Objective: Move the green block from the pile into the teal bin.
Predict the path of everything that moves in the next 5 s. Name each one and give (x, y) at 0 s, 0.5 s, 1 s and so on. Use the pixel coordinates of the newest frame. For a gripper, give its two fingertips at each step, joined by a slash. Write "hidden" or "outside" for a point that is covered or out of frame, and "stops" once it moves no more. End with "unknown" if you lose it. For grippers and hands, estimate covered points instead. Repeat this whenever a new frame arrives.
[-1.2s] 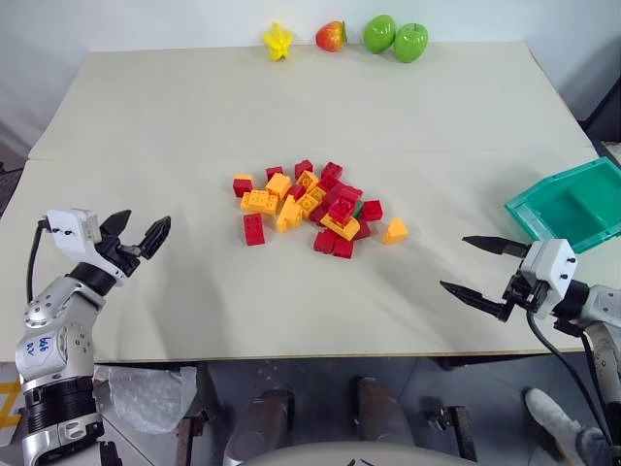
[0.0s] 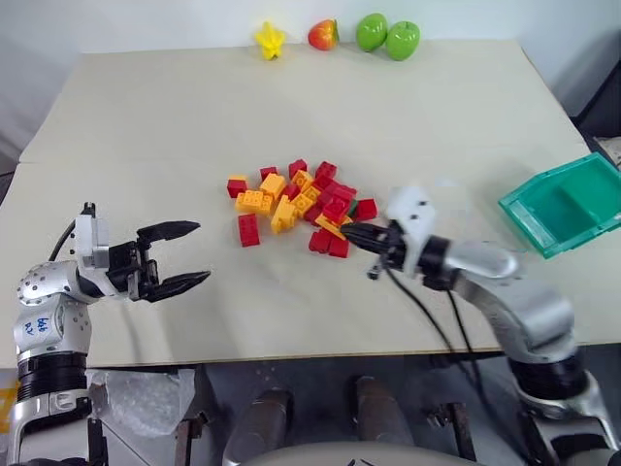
green block: (351, 208) (358, 198) (368, 184) (371, 176) (360, 175) (357, 174) (362, 175) (357, 174) (347, 169) (344, 163) (340, 162)
long yellow block: (335, 224) (346, 221) (362, 216) (370, 212) (369, 216) (370, 218) (375, 219) (370, 219) (363, 218) stops
small red block: (366, 209) (375, 204) (388, 197) (400, 191) (402, 191) (406, 191) (411, 192) (411, 192) hidden hidden (393, 190)
small red block: (335, 209) (344, 188) (356, 163) (362, 149) (362, 149) (365, 149) (370, 149) (365, 148) (356, 147) (354, 147) (351, 147)
long red block: (341, 192) (343, 184) (347, 172) (347, 165) (343, 164) (344, 164) (348, 165) (343, 164) (333, 163) (327, 162) (324, 162)
small red block: (314, 213) (328, 206) (345, 197) (351, 193) (335, 199) (330, 202) (337, 200) (334, 200) (327, 199) stops
left gripper: (201, 225)/(211, 272) (199, 222)/(209, 272) (197, 217)/(208, 266) (196, 213)/(208, 261) (193, 208)/(208, 257) (193, 209)/(207, 257) (199, 210)/(210, 258) (210, 206)/(220, 256) (218, 208)/(228, 259) (217, 206)/(229, 256) (213, 206)/(226, 256)
right gripper: (342, 226)/(340, 230) (345, 211)/(343, 215) (365, 195)/(362, 199) (385, 181)/(381, 186) (375, 185)/(372, 190) (411, 190)/(399, 209) (445, 182)/(419, 218) (384, 163)/(361, 193) (357, 161)/(343, 181) (358, 156)/(344, 171) (351, 155)/(335, 171)

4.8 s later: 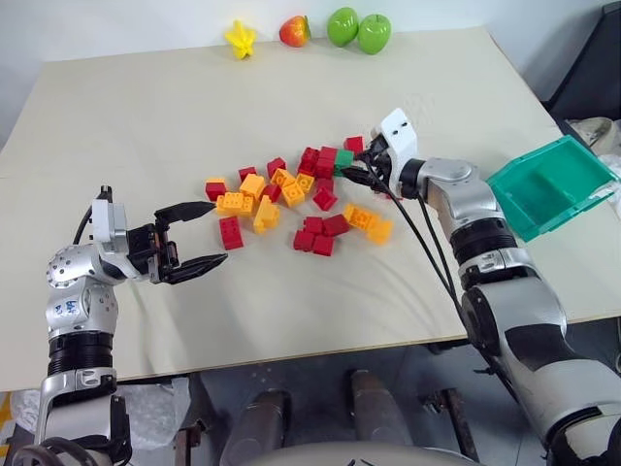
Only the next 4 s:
green block: (343, 163) (337, 161) (336, 161) (332, 157) (386, 170) (461, 180) (580, 175) (568, 217) (561, 213)
long yellow block: (360, 217) (355, 217) (353, 217) (351, 216) (363, 217) (372, 217) stops
small red block: (393, 190) hidden hidden hidden hidden (408, 191) stops
small red block: (353, 147) (347, 147) (345, 147) (344, 143) (357, 144) (367, 146) stops
long red block: (326, 162) (320, 162) (316, 161) (307, 162) (318, 162) (328, 162) stops
small red block: (325, 199) (319, 199) (317, 200) (314, 200) (325, 200) (334, 200) stops
left gripper: (216, 205)/(228, 254) (208, 209)/(222, 258) (202, 209)/(218, 258) (201, 207)/(219, 256) (236, 205)/(251, 256) (281, 205)/(288, 257) (358, 183)/(359, 234) (347, 175)/(355, 219) (218, 206)/(238, 242)
right gripper: (353, 156)/(340, 171) (348, 152)/(329, 172) (339, 149)/(323, 171) (332, 146)/(325, 166) (394, 163)/(381, 180) (475, 178)/(456, 192) (593, 173)/(575, 186) (588, 166)/(552, 183) (444, 207)/(424, 243)

